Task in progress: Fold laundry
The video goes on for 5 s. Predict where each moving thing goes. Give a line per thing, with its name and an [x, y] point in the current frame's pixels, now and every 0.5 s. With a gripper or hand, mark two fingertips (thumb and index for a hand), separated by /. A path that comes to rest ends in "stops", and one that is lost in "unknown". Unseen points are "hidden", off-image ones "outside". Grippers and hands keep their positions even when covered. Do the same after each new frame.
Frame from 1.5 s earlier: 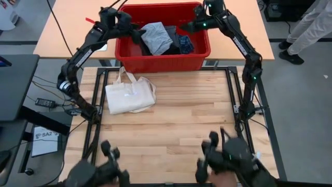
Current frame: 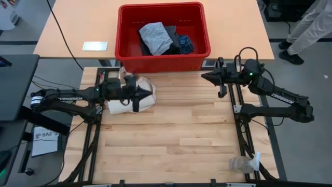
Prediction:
robot's left gripper: [153, 92]/[153, 92] [150, 100]/[150, 100] [135, 102]/[135, 102] [133, 108]/[133, 108] [130, 105]/[130, 106] [134, 104]/[134, 104] [134, 104]/[134, 104] [133, 113]/[133, 113] stops
robot's right gripper: [201, 75]/[201, 74] [204, 81]/[204, 81] [210, 91]/[210, 91] [207, 94]/[207, 94] [206, 100]/[206, 100] [208, 102]/[208, 102] [206, 106]/[206, 106] stops

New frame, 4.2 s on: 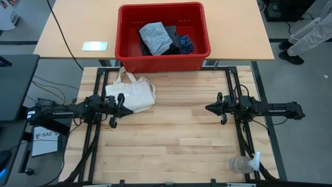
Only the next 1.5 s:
hand on the left: outside outside [0, 176]/[3, 169] [0, 166]/[4, 158]

